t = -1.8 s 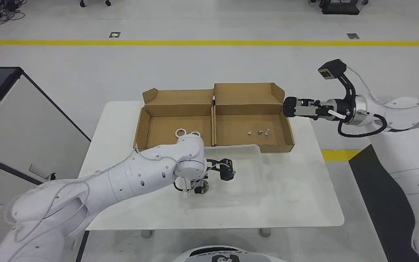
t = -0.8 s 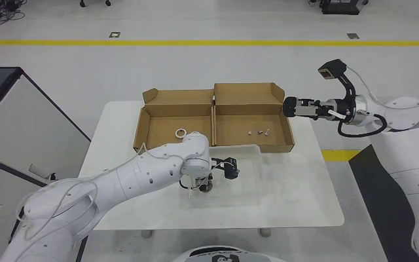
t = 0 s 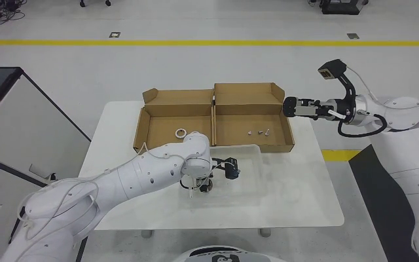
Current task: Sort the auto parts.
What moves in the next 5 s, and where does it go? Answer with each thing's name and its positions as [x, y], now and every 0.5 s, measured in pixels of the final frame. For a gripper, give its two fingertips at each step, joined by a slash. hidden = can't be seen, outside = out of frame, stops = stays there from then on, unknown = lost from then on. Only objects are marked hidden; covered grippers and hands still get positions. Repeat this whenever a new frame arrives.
round metal flange: [206, 185] [206, 185] [206, 185] [207, 178] [210, 166] [216, 154] [212, 123] [207, 107] [181, 78] [135, 56] [142, 67]
robot's left gripper: [205, 176]/[206, 192] [205, 177]/[205, 192] [204, 179]/[205, 190] [206, 175]/[206, 179] [210, 163]/[209, 167] [216, 151]/[216, 155] [212, 120]/[212, 123] [206, 111]/[206, 114] [186, 74]/[181, 76] [138, 50]/[127, 54] [157, 65]/[149, 68]

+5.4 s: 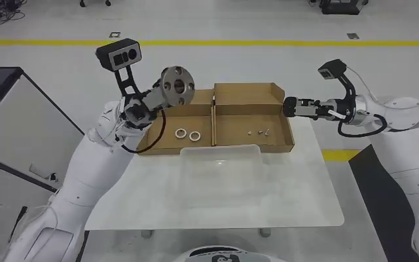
round metal flange: [177, 86] [152, 77] [168, 85] [155, 78] [158, 73] [188, 72] [198, 72] [196, 100] [183, 109] [170, 119] [159, 128]
robot's left gripper: [180, 82]/[173, 87] [143, 69]/[133, 74] [194, 94]/[189, 98] [147, 68]/[138, 72] [153, 68]/[144, 72] [191, 58]/[188, 58] [198, 73]/[199, 73] [193, 98]/[195, 99] [180, 97]/[182, 99] [161, 110]/[164, 112] [157, 125]/[159, 127]

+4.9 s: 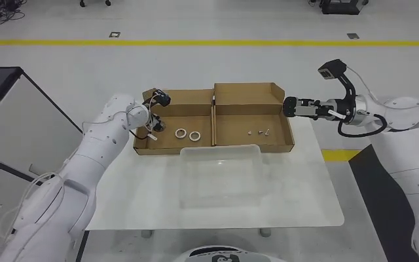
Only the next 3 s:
robot's left gripper: [157, 123]/[160, 125] [157, 130]/[159, 132] [149, 121]/[168, 137] [166, 96]/[190, 117] [175, 95]/[197, 125] [177, 102]/[196, 137] [177, 102]/[196, 137]

